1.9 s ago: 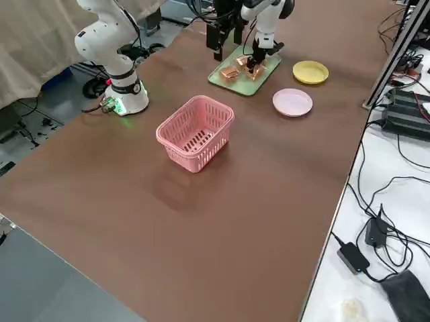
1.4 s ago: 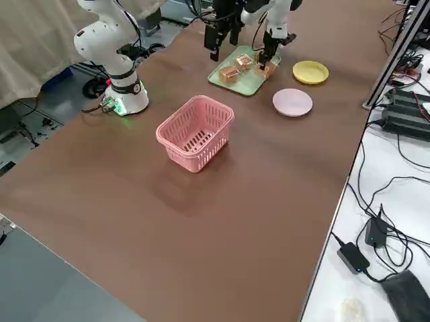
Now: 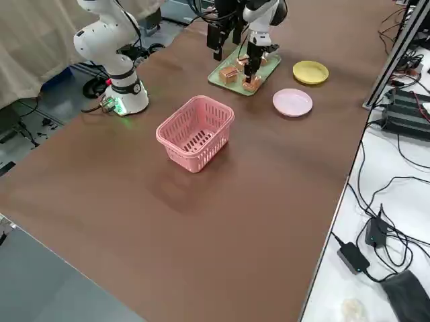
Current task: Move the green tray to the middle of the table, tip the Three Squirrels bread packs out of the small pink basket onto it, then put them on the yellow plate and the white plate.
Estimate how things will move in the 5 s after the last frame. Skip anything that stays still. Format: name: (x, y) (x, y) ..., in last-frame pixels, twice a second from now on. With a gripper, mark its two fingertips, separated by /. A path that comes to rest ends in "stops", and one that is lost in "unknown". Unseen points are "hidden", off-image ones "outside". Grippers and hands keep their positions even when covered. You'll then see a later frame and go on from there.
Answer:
wrapped bread pack: (243, 62) (243, 62) (243, 62) (243, 62) (243, 62) (243, 62) (243, 62) (243, 62) (244, 62) (247, 60) (253, 56)
robot's left gripper: (249, 81)/(253, 78) (239, 82)/(243, 79) (243, 83)/(247, 79) (245, 82)/(251, 76) (261, 65)/(267, 57) (244, 64)/(254, 58) (241, 61)/(252, 55) (237, 63)/(248, 58) (238, 66)/(246, 62) (241, 64)/(245, 62) (247, 58)/(252, 55)

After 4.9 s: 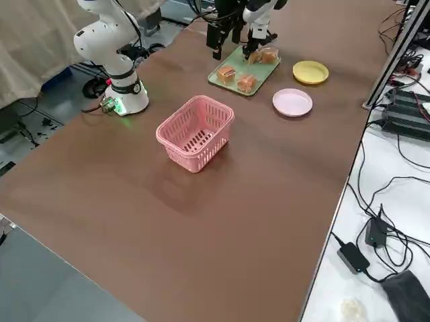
robot's left gripper: (247, 59)/(251, 56) (246, 56)/(250, 54) (245, 55)/(250, 51) (244, 55)/(252, 48) (247, 52)/(256, 45) (271, 35)/(279, 27) (325, 8)/(331, 1) outside outside outside (309, 23)/(316, 17)
robot's right gripper: (218, 58)/(235, 43) (218, 58)/(235, 43) (218, 58)/(235, 43) (218, 58)/(235, 43) (218, 58)/(235, 43) (218, 58)/(235, 43) (219, 58)/(236, 43) (226, 53)/(240, 38) (251, 63)/(261, 49) (259, 84)/(267, 72) (264, 87)/(272, 77)

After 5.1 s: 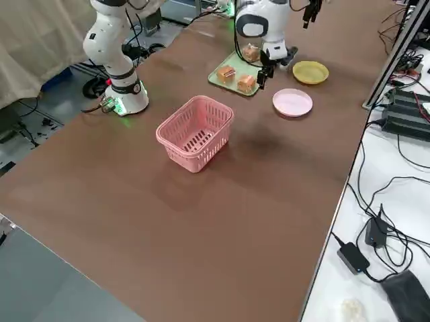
wrapped bread pack: (247, 83) (247, 83) (247, 83) (247, 83) (250, 81) (252, 80) (264, 81) (292, 86) (297, 93) (296, 100) (296, 103)
wrapped bread pack: hidden hidden hidden (272, 58) (272, 57) (272, 57) (282, 57) (305, 57) (310, 61) (310, 67) (310, 69)
robot's left gripper: (306, 26)/(313, 21) (287, 47)/(292, 40) (278, 56)/(284, 47) (273, 58)/(279, 49) (270, 61)/(277, 53) (271, 63)/(277, 57) (275, 59)/(279, 55) (299, 50)/(302, 45) (304, 62)/(307, 57) (312, 64)/(314, 59) (314, 66)/(316, 61)
robot's right gripper: (263, 88)/(271, 78) (252, 88)/(261, 79) (249, 85)/(257, 76) (245, 86)/(253, 77) (246, 85)/(253, 77) (247, 83)/(252, 78) (265, 75)/(270, 69) (293, 82)/(299, 76) (298, 95)/(303, 89) (297, 101)/(301, 95) (296, 101)/(303, 90)

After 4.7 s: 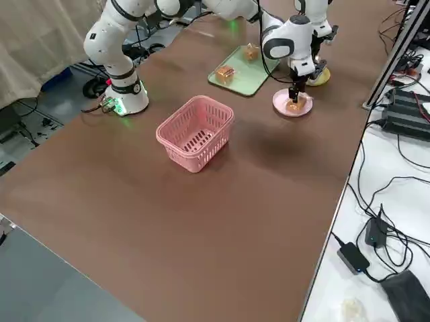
wrapped bread pack: (224, 74) (224, 74) (224, 74) (224, 74) (224, 74) (224, 74) (225, 74) (226, 73) (231, 72) (248, 69) (267, 78)
wrapped bread pack: (251, 52) (251, 52) (251, 52) (251, 52) (251, 52) (251, 52) (251, 52) (251, 52) (255, 51) (271, 44) (287, 44)
robot's left gripper: (312, 66)/(314, 61) (314, 67)/(317, 62) (314, 69)/(317, 62) (314, 68)/(318, 59) (299, 53)/(305, 43) (257, 45)/(267, 37) (247, 47)/(258, 41) (244, 54)/(256, 49) (244, 57)/(255, 53) (264, 51)/(272, 47) (296, 38)/(302, 32)
robot's right gripper: (296, 102)/(302, 92) (293, 101)/(301, 89) (286, 86)/(294, 75) (251, 69)/(261, 61) (231, 72)/(242, 64) (223, 72)/(234, 64) (222, 77)/(234, 69) (223, 79)/(233, 71) (227, 76)/(233, 71) (246, 73)/(253, 68) (279, 70)/(286, 64)

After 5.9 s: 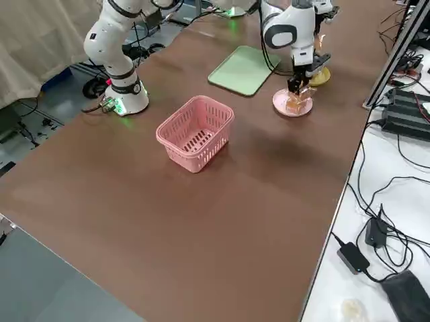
wrapped bread pack: (315, 43) (314, 47) (319, 46) (321, 44) (320, 47) (318, 54) (318, 56) (319, 55) (318, 57) (316, 59) (314, 62)
robot's left gripper: (309, 49)/(314, 43) (308, 55)/(310, 48) (313, 52)/(315, 45) (317, 50)/(319, 43) (314, 55)/(317, 48) (312, 63)/(315, 55) (311, 68)/(314, 61) (315, 64)/(318, 56) (313, 63)/(316, 56) (311, 67)/(314, 60) (310, 68)/(314, 60)
robot's right gripper: (298, 95)/(305, 89) (297, 94)/(303, 88) (297, 94)/(303, 89) (293, 97)/(304, 88) (293, 98)/(305, 88) (295, 99)/(307, 88) (296, 99)/(308, 89) (297, 97)/(309, 86) (298, 94)/(310, 83) (296, 83)/(310, 72) (267, 70)/(282, 56)

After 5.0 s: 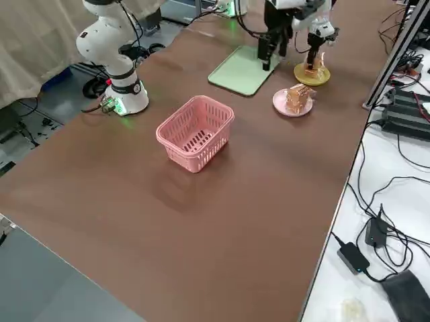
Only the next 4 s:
robot's left gripper: (310, 68)/(314, 60) (310, 68)/(314, 60) (313, 66)/(316, 58) (316, 61)/(319, 52) (323, 47)/(326, 39) (336, 8)/(340, 0) outside outside outside
robot's right gripper: (267, 70)/(282, 56) (228, 61)/(245, 47) (230, 61)/(245, 46) (231, 60)/(246, 45) (232, 59)/(247, 44) stops

